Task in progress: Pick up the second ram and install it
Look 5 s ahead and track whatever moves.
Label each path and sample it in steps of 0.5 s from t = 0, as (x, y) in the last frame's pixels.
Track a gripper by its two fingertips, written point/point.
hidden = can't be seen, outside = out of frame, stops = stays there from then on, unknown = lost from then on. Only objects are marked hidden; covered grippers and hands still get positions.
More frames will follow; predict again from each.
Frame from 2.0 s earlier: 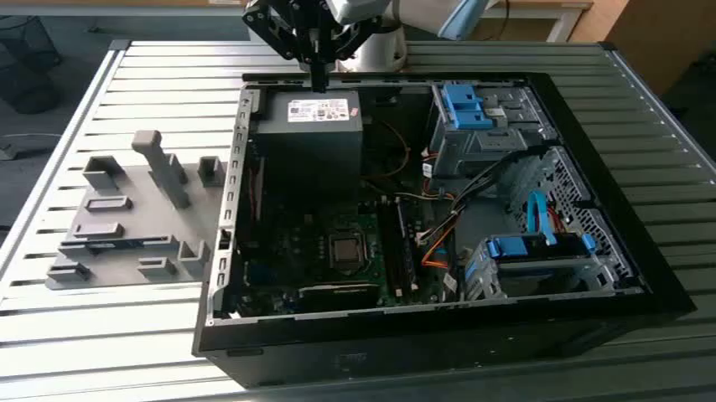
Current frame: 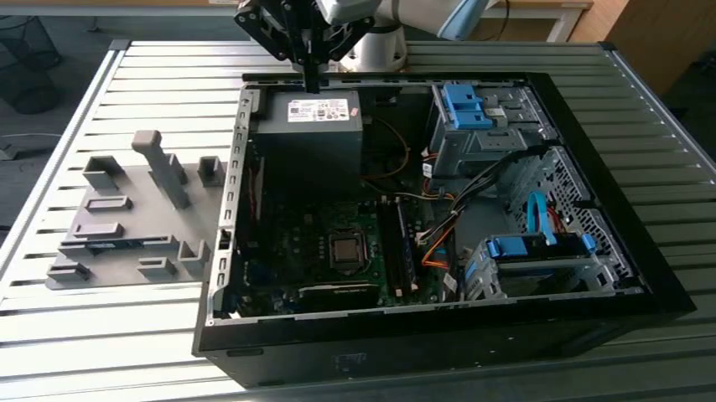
gripper: (312, 96)/(311, 96) (308, 97)/(308, 97) (308, 97)/(307, 97) (306, 97)/(306, 97) (304, 97)/(303, 97) (285, 97)/(284, 97) (283, 98)/(283, 98) (281, 98)/(280, 98) stops

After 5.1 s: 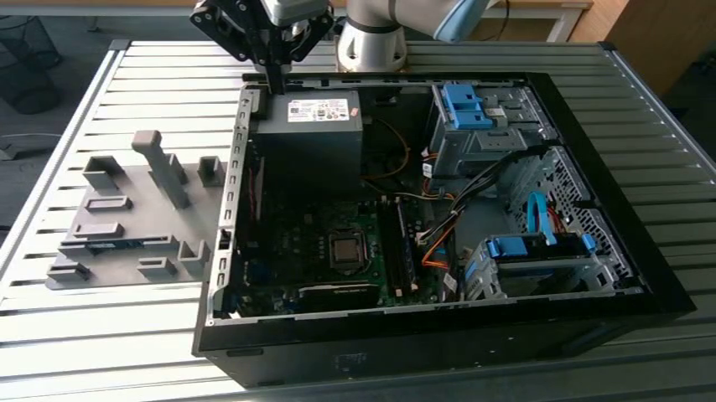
gripper: (277, 98)/(276, 98) (275, 98)/(274, 98) (273, 98)/(273, 98) (272, 98)/(272, 98) (268, 98)/(268, 98) (265, 98)/(265, 98) (263, 98)/(262, 98) (261, 98)/(260, 98) (259, 98)/(259, 98) stops

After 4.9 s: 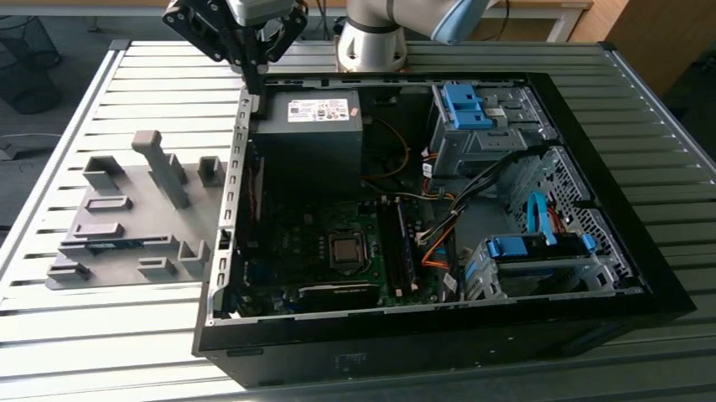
gripper: (255, 98)/(255, 98) (253, 99)/(253, 98) (251, 99)/(251, 99) (250, 99)/(249, 99) (248, 99)/(247, 99) (246, 99)/(245, 99) (244, 99)/(244, 99) (242, 99)/(242, 99) (240, 99)/(240, 99) stops

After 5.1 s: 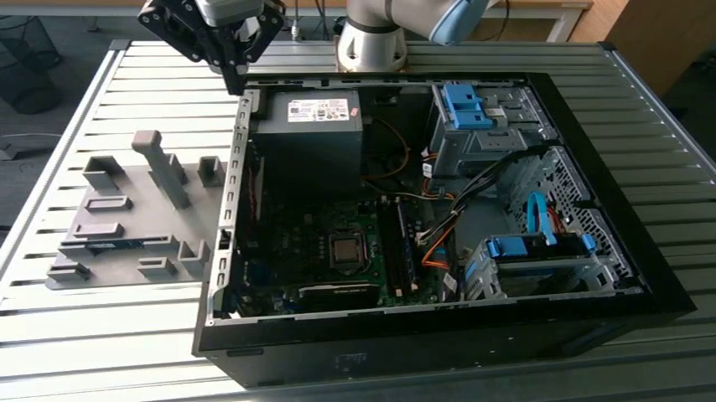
gripper: (236, 99)/(235, 99) (233, 99)/(233, 99) (232, 99)/(231, 99) (229, 99)/(229, 99) (227, 99)/(226, 99) (222, 100)/(221, 100) (216, 104)/(215, 104) (208, 107)/(207, 107) (203, 109)/(203, 109) (192, 111)/(191, 111) (182, 111)/(182, 111)

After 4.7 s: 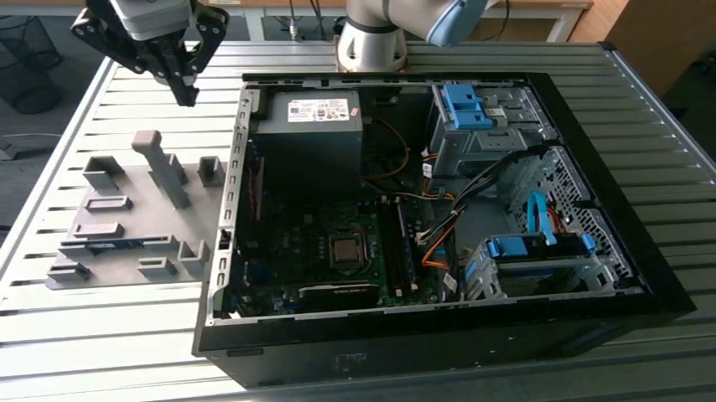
gripper: (188, 111)/(187, 111) (181, 111)/(181, 111) (181, 111)/(180, 111) (179, 111)/(179, 111) (177, 111)/(177, 111) (175, 112)/(175, 112) (173, 112)/(173, 112) (170, 112)/(170, 112) (165, 112)/(164, 112) (158, 112)/(157, 112) (148, 113)/(148, 113)

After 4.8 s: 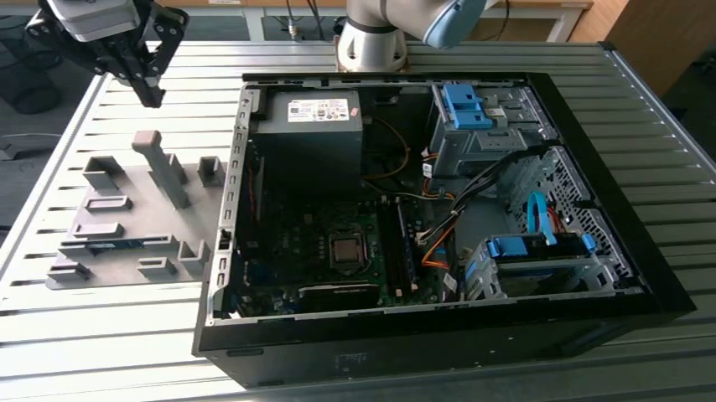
gripper: (153, 113)/(152, 113) (141, 113)/(140, 113) (131, 113)/(130, 114) (122, 114)/(122, 114) (121, 114)/(121, 114) (121, 114)/(120, 114) (120, 114)/(119, 114) (113, 114)/(112, 114) (99, 118)/(99, 118) (86, 125)/(85, 125) (76, 130)/(75, 130)

